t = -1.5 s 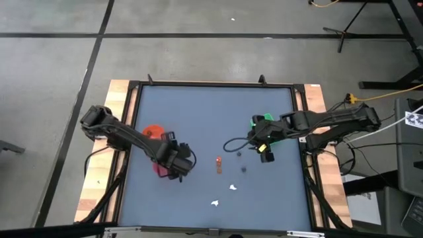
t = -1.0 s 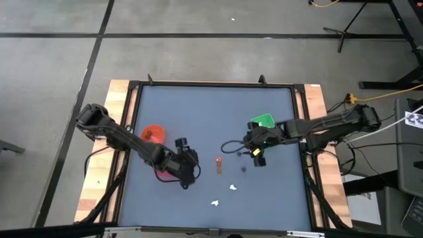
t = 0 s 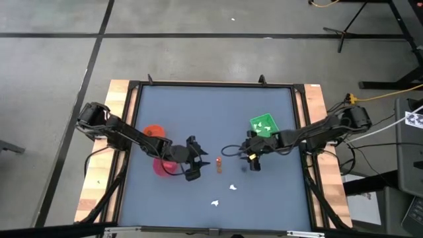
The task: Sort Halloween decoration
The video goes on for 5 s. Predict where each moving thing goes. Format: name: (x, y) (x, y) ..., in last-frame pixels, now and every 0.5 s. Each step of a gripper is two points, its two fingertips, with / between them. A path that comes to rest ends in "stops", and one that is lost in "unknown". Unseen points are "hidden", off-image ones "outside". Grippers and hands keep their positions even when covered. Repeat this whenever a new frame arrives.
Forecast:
small black spider decoration: (239, 154) (239, 154) (239, 154) (239, 154) (239, 154) (239, 154) (235, 155) (227, 155) (217, 153) stops
robot's left gripper: (209, 156)/(210, 164) (209, 156)/(210, 164) (209, 156)/(210, 164) (209, 156)/(210, 164) (209, 157)/(210, 165) (209, 157)/(210, 165) (209, 156)/(210, 164) (213, 154)/(213, 163) (215, 155)/(213, 163) (215, 154)/(213, 162) (217, 150)/(215, 159)
robot's right gripper: (240, 158)/(239, 150) (238, 158)/(238, 150) (238, 158)/(238, 150) (238, 158)/(238, 150) (238, 158)/(238, 152) (238, 157)/(238, 153) (235, 158)/(235, 154) (227, 156)/(227, 152) (217, 153)/(217, 149) (215, 156)/(216, 152) (215, 156)/(216, 152)

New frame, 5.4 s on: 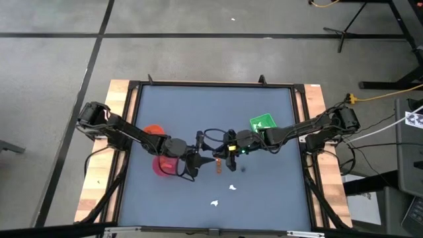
small orange pumpkin: (219, 159) (219, 159) (219, 159) (219, 159) (219, 159) (219, 159) hidden (234, 171) stops
robot's left gripper: (217, 152)/(215, 160) (217, 151)/(215, 158) (217, 151)/(216, 157) (217, 152)/(216, 157) (217, 152)/(216, 156) (217, 152)/(216, 156) (217, 151)/(216, 156) (216, 147)/(216, 151) (208, 138)/(208, 142) (187, 140)/(189, 144) (171, 142)/(175, 148)
robot's right gripper: (213, 155)/(214, 152) (213, 155)/(213, 151) (213, 155)/(213, 152) (213, 155)/(213, 152) (213, 155)/(213, 151) (213, 155)/(213, 151) (213, 157)/(214, 150) (213, 157)/(214, 150) (216, 160)/(217, 152) (221, 160)/(221, 152) (221, 158)/(221, 150)

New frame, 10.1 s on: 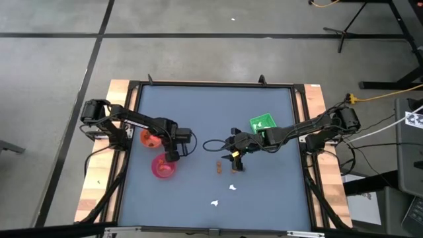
robot's left gripper: (173, 146)/(173, 148) (172, 146)/(172, 149) (173, 144)/(173, 147) (159, 138)/(160, 141) (154, 134)/(154, 139) (152, 132)/(153, 140) (166, 129)/(167, 137) (200, 135)/(200, 143) (201, 137)/(201, 145) stops
robot's right gripper: (221, 157)/(222, 149) (221, 157)/(222, 149) (221, 157)/(222, 149) (221, 157)/(222, 149) (221, 157)/(222, 149) (221, 157)/(222, 149) (223, 165)/(223, 157) (229, 186)/(229, 177) (233, 192)/(233, 183) stops

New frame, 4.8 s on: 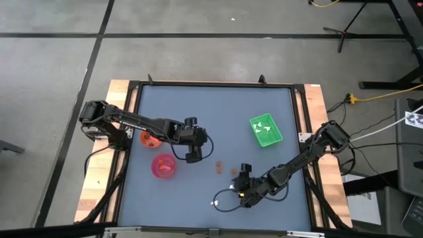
robot's left gripper: (203, 136)/(203, 144) (203, 136)/(204, 144) (204, 136)/(205, 144) (204, 136)/(205, 144) (204, 136)/(205, 144) (204, 136)/(205, 144) (204, 136)/(205, 144) (204, 136)/(205, 144) (205, 136)/(205, 144) (206, 136)/(206, 144) (211, 136)/(212, 144)
robot's right gripper: (231, 190)/(232, 181) (231, 191)/(230, 183) (230, 193)/(230, 184) (230, 193)/(230, 184) (230, 192)/(230, 185) (230, 190)/(230, 187) (230, 191)/(230, 188) (234, 190)/(234, 186) (247, 165)/(247, 161) (267, 134)/(267, 131) (268, 128)/(268, 125)

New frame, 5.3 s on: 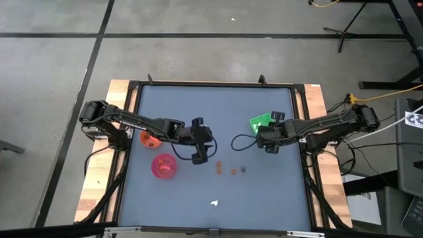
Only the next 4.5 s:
robot's left gripper: (212, 138)/(213, 146) (223, 153)/(222, 162) (223, 167)/(221, 175) (221, 170)/(219, 177) (220, 170)/(218, 177) (220, 172)/(218, 176) stops

